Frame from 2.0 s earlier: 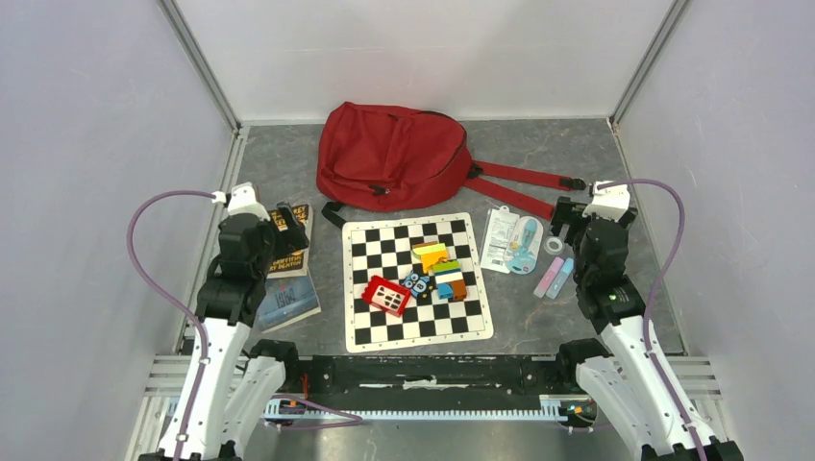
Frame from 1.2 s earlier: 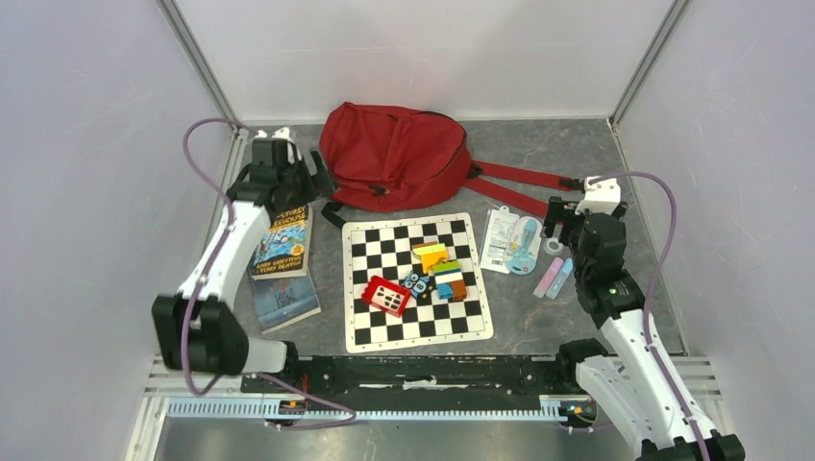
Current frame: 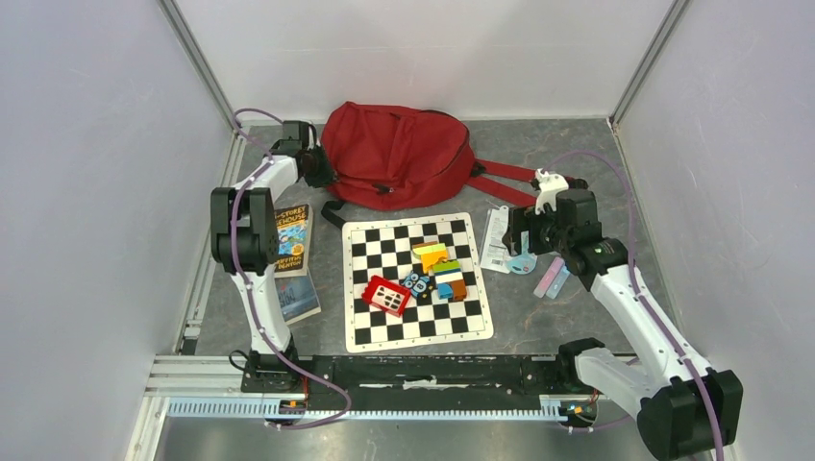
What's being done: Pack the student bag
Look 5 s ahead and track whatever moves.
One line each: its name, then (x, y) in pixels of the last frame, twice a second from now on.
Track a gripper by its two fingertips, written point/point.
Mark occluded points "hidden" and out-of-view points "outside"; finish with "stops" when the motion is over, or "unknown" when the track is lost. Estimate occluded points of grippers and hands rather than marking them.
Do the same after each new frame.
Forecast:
red backpack: (396, 155) (387, 155) (382, 163) (380, 168) (382, 164) (385, 159) (388, 133) (391, 116) (394, 99) (378, 95) (365, 84)
robot's left gripper: (336, 181)/(339, 180) (334, 148)/(334, 148) (332, 174)/(332, 174) (324, 175)/(324, 175) (323, 175)/(323, 175) (320, 174)/(320, 174) (317, 103)/(317, 103) (326, 87)/(326, 87) (324, 102)/(324, 102) (305, 92)/(305, 92) (284, 37)/(284, 37)
robot's right gripper: (503, 239)/(535, 232) (500, 244)/(533, 239) (475, 220)/(504, 221) (433, 189)/(458, 190) (421, 193)/(444, 195) (432, 188)/(432, 188) (445, 139)/(445, 139) (450, 143)/(450, 143) (464, 55)/(464, 55) (425, 83)/(425, 83) (412, 38)/(412, 38)

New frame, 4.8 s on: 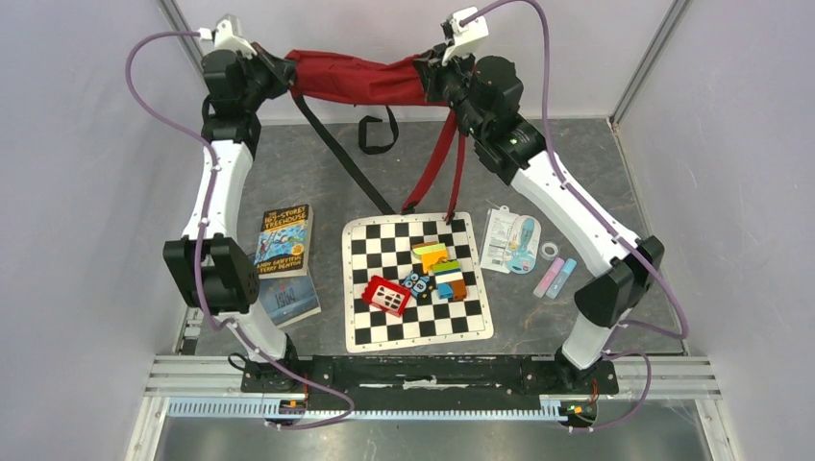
red backpack: (367, 82) (363, 88) (372, 164) (374, 204) (393, 226) (393, 227) (397, 228) (408, 233) stops
robot's left gripper: (294, 63)/(294, 63) (293, 61)/(293, 61) (309, 144)/(309, 144) (284, 179)/(305, 167) (276, 208)/(304, 195) (343, 226)/(373, 226) (347, 265)/(375, 261) (358, 276)/(383, 276) (371, 272)/(388, 276) (374, 271)/(389, 276) (381, 271)/(388, 273)
robot's right gripper: (416, 58)/(416, 58) (412, 79)/(412, 79) (412, 162)/(412, 162) (400, 205)/(400, 205) (417, 265)/(451, 251) (447, 251)/(484, 237) (428, 245)/(464, 231) (460, 276)/(468, 273) stops

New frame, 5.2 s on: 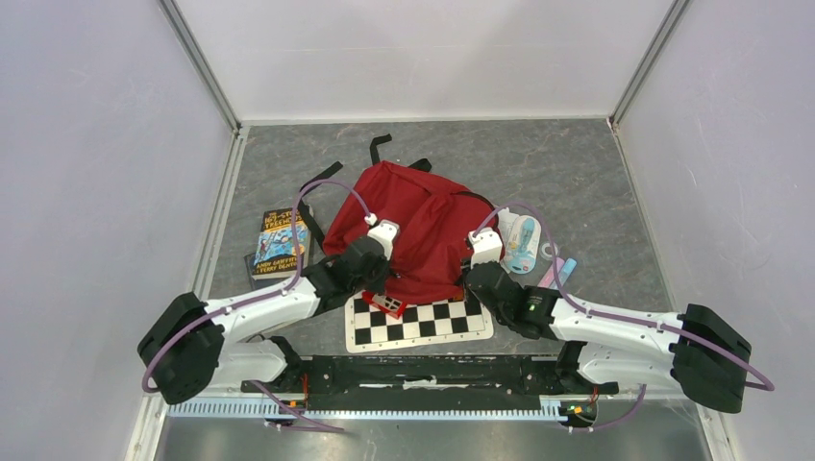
red backpack: (409, 233) (409, 233) (408, 233) (400, 229) stops
robot's left gripper: (387, 273)/(387, 273) (392, 281)/(392, 281) (359, 269)/(380, 268) (342, 277)/(361, 268) (338, 282)/(357, 271) (327, 274)/(346, 259) (328, 270)/(342, 258) (332, 268)/(342, 259) stops
robot's right gripper: (461, 276)/(468, 273) (461, 276)/(468, 274) (450, 274)/(479, 259) (409, 264)/(432, 241) (412, 261)/(443, 237) (389, 258)/(412, 234) (355, 268)/(369, 250) (358, 270)/(367, 257) (361, 267)/(366, 261) (363, 268)/(363, 268) (375, 275)/(375, 275)

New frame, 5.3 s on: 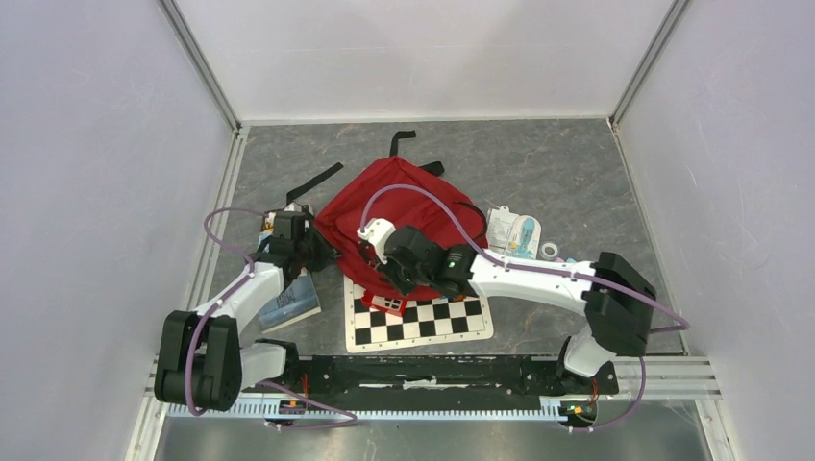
robot's left gripper: (337, 254)/(339, 252) (334, 240)/(340, 235) (331, 269)/(354, 254) (355, 289)/(368, 278) (355, 262)/(356, 262) (347, 243)/(347, 243) (330, 249)/(354, 237) (358, 283)/(382, 269) (373, 280)/(373, 280) (362, 273)/(362, 273) (343, 273)/(343, 273)
robot's right gripper: (388, 280)/(388, 280) (403, 289)/(403, 289) (394, 286)/(394, 286) (389, 286)/(389, 286) (391, 285)/(391, 285) (400, 288)/(400, 288) (398, 290)/(398, 290) (389, 301)/(389, 301) (391, 298)/(391, 298) (414, 279)/(414, 279) (435, 272)/(435, 272)

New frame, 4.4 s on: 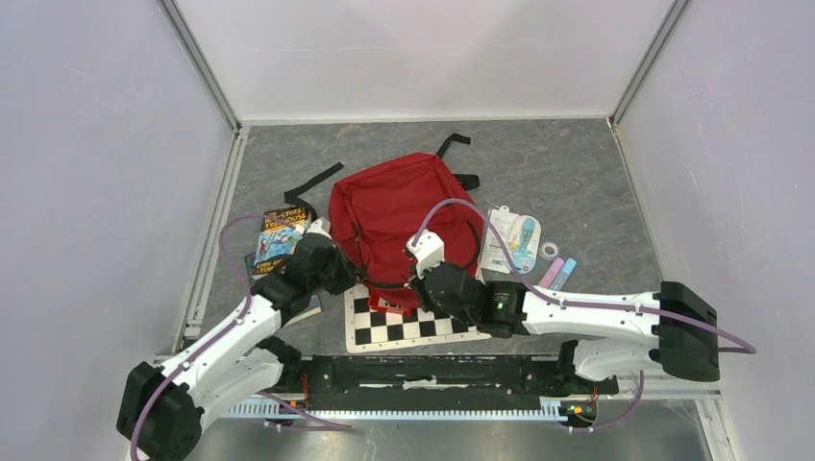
red backpack: (405, 228) (394, 230) (392, 231) stops
robot's left gripper: (364, 274)/(364, 274) (345, 272)/(345, 272) (333, 264)/(360, 256) (386, 255)/(411, 272) (411, 257)/(433, 282) (423, 270)/(427, 274) (413, 275)/(413, 275) (406, 278)/(406, 278) (403, 283)/(403, 283) (402, 284)/(402, 284) (388, 254)/(419, 271)
robot's right gripper: (411, 281)/(411, 281) (433, 272)/(433, 272) (434, 274)/(434, 274) (438, 271)/(438, 271) (441, 272)/(441, 272) (442, 272)/(442, 272) (454, 262)/(454, 262) (466, 251)/(466, 251) (465, 239)/(465, 239) (462, 233)/(462, 233) (455, 236)/(489, 224)

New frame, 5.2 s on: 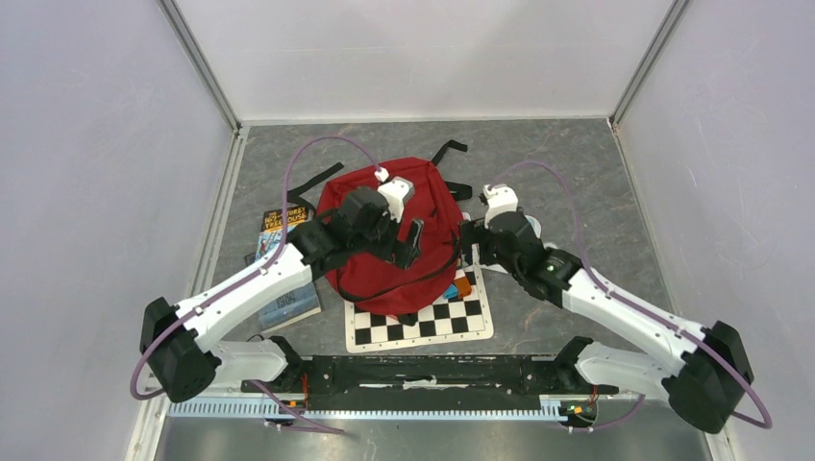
robot's left gripper: (388, 236)/(419, 253) (414, 250)/(436, 271) (422, 261)/(435, 274) (428, 262)/(428, 262) (423, 238)/(423, 238) (422, 240)/(422, 240) (421, 240)/(421, 240) (383, 235)/(409, 253) (389, 247)/(389, 247) (384, 189)/(384, 189) (386, 184)/(386, 184)
robot's right gripper: (460, 244)/(494, 235) (464, 262)/(497, 261) (465, 265)/(497, 264) (461, 262)/(492, 261) (439, 255)/(468, 251) (429, 253)/(457, 230) (428, 231)/(432, 227) (435, 223)/(435, 223) (442, 224)/(442, 224) (443, 236)/(471, 223) (446, 251)/(470, 242)

